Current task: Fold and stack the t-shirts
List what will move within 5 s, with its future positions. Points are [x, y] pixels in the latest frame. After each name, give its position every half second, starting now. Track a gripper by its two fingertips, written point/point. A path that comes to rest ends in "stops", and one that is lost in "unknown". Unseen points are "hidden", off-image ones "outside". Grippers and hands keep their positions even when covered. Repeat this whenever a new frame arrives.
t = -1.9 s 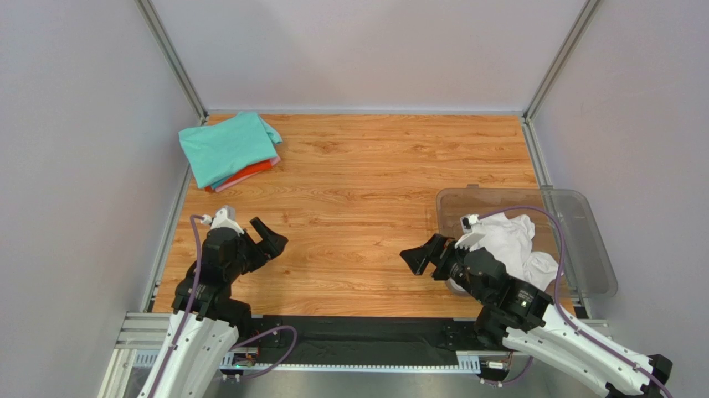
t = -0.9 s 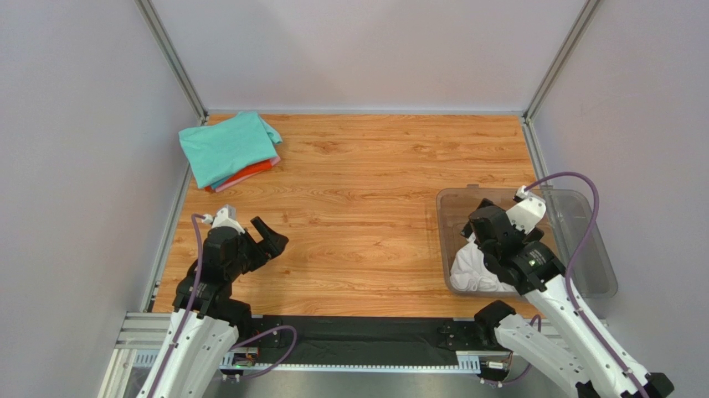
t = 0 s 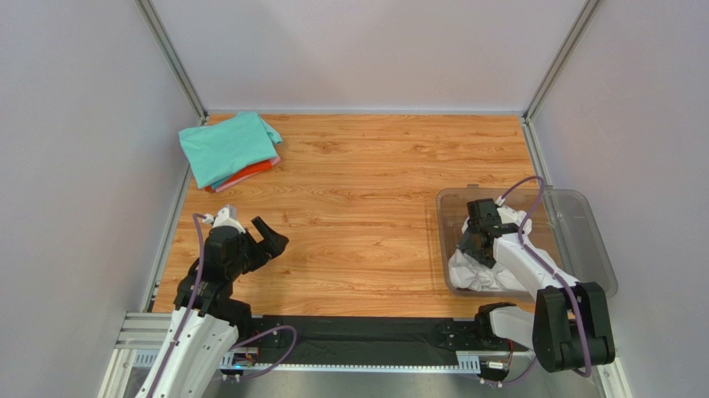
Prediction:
white t-shirt: [502, 255] [499, 255] [490, 242] [476, 215] [421, 190] [316, 186] [341, 220] [347, 227] stops
robot's left gripper: [263, 253]/[286, 239] [263, 253]/[286, 239] [265, 253]/[288, 239] [265, 254]/[287, 239] [263, 256]/[286, 240] [264, 259]/[287, 243] [264, 263]/[287, 246] [275, 262]/[296, 247] [294, 252]/[304, 245] [300, 248]/[300, 248] [292, 246]/[292, 246]
robot's right gripper: [465, 250]/[481, 260] [474, 254]/[474, 254] [493, 214]/[493, 214] [489, 170]/[489, 170] [418, 139]/[418, 139] [330, 127]/[330, 127] [377, 233]/[406, 229] [373, 249]/[404, 242] [384, 269]/[415, 264] [381, 273]/[412, 269] [381, 276]/[406, 270]

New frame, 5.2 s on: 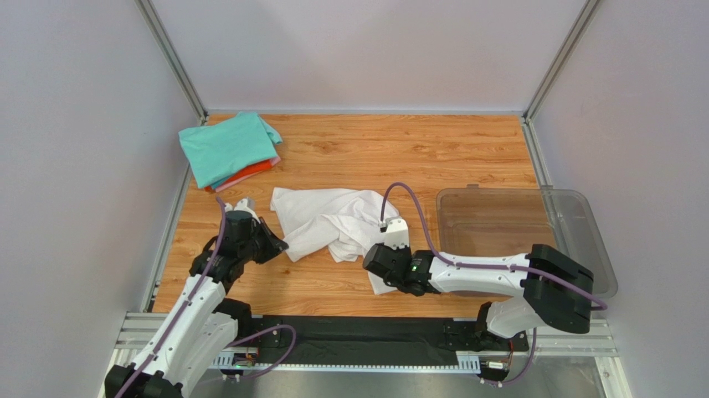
white t-shirt: [345, 226] [347, 226] [329, 233] [307, 251] [323, 264] [340, 266] stops
robot's left gripper: [287, 245]/[287, 245] [279, 225]/[279, 225] [213, 184]/[213, 184] [133, 201]/[133, 201] [223, 156]/[223, 156] [223, 195]/[249, 177] [260, 244]/[284, 227] [260, 258]/[284, 241] stops
robot's right gripper: [388, 266]/[397, 264] [407, 244]/[407, 244] [432, 206]/[432, 206] [459, 200]/[459, 200] [387, 150]/[388, 150] [351, 186]/[377, 173] [363, 213]/[390, 206] [373, 206]/[392, 199] [385, 193]/[386, 193] [383, 172]/[383, 172] [383, 161]/[395, 151]

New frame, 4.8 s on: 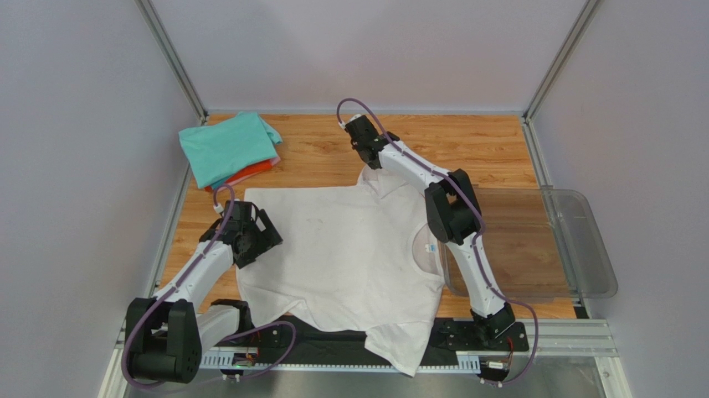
white t-shirt: [341, 263] [341, 262] [341, 262] [341, 261] [342, 260] [342, 260] [342, 260] [342, 260] [344, 241] [346, 232] [346, 231]
robot's left gripper: [255, 258]/[279, 242] [255, 256]/[280, 240] [255, 256]/[280, 239] [255, 255]/[280, 238] [255, 254]/[280, 238] [255, 254]/[280, 238] [251, 247]/[277, 230] [258, 242]/[283, 226] [263, 217]/[289, 203] [262, 193]/[288, 179] [255, 276]/[279, 257]
robot's right gripper: [386, 158]/[386, 158] [382, 174]/[399, 163] [379, 186]/[395, 177] [394, 178]/[395, 178] [403, 153]/[404, 153] [390, 153]/[418, 150] [368, 206]/[397, 199] [377, 218]/[406, 214] [384, 203]/[412, 202] [383, 192]/[412, 190] [372, 245]/[404, 239]

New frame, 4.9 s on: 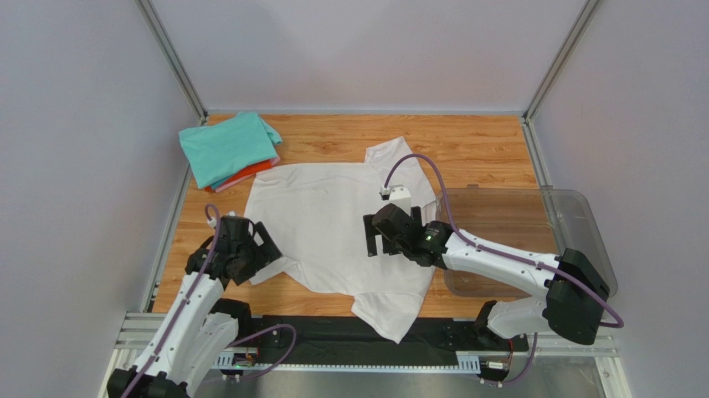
robot's left gripper: [255, 272]/[280, 254] [245, 293]/[265, 272] [249, 286]/[260, 275] [258, 275]/[258, 275] [240, 280]/[240, 280] [228, 280]/[228, 280] [230, 276]/[230, 276] [233, 276]/[233, 276] [233, 275]/[233, 275] [236, 272]/[236, 272] [238, 262]/[238, 262]
robot's right gripper: [371, 241]/[403, 236] [376, 246]/[409, 243] [379, 246]/[411, 243] [381, 245]/[414, 242] [383, 246]/[416, 243] [384, 247]/[417, 244] [363, 294]/[392, 276] [376, 344]/[393, 328] [390, 342]/[397, 337] [399, 325]/[399, 325] [400, 284]/[400, 284]

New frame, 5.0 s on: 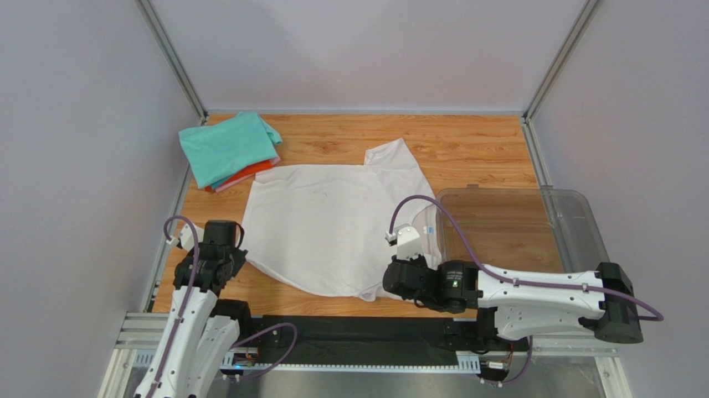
white t-shirt: [343, 228] [343, 220] [343, 216] stops
robot's left gripper: [237, 260]/[237, 260] [235, 255]/[235, 255] [232, 252]/[232, 252] [234, 246]/[234, 246] [235, 243]/[235, 243] [233, 246]/[253, 220] [257, 247]/[278, 226] [256, 248]/[278, 229] [252, 244]/[275, 225] [268, 238]/[289, 220] [267, 241]/[289, 223]
robot's right gripper: [402, 278]/[402, 278] [407, 248]/[407, 248] [404, 226]/[404, 226] [400, 212]/[400, 212] [395, 204]/[395, 204] [377, 203]/[405, 189] [373, 225]/[400, 211] [367, 222]/[393, 210] [376, 215]/[406, 206] [375, 234]/[405, 228] [369, 243]/[399, 239]

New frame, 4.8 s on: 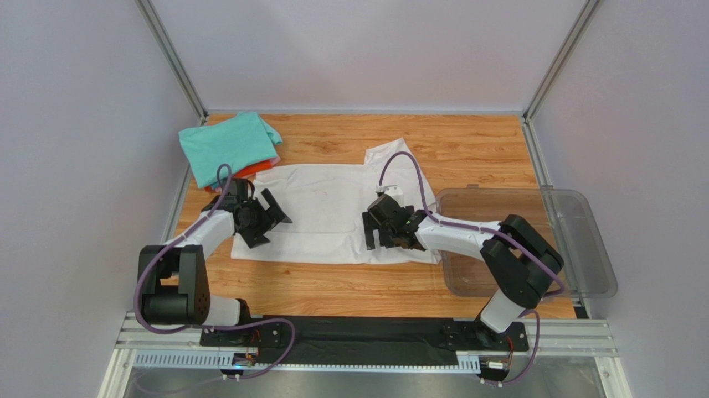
white t-shirt: [341, 212] [333, 225] [332, 242] [333, 251] stops
robot's left gripper: [269, 240]/[290, 221] [258, 256]/[280, 237] [252, 274]/[273, 251] [249, 292]/[267, 265] [243, 272]/[263, 245] [239, 215]/[264, 195] [242, 200]/[265, 183] [244, 197]/[258, 188] [250, 197]/[252, 195] [253, 196]/[253, 196] [259, 190]/[259, 190]
robot's right gripper: [371, 242]/[401, 237] [361, 261]/[391, 257] [363, 283]/[394, 279] [367, 288]/[398, 283] [370, 264]/[403, 260] [385, 247]/[419, 245] [385, 248]/[418, 245] [382, 251]/[414, 247] [385, 254]/[417, 250] [387, 252]/[419, 248] [389, 202]/[421, 204]

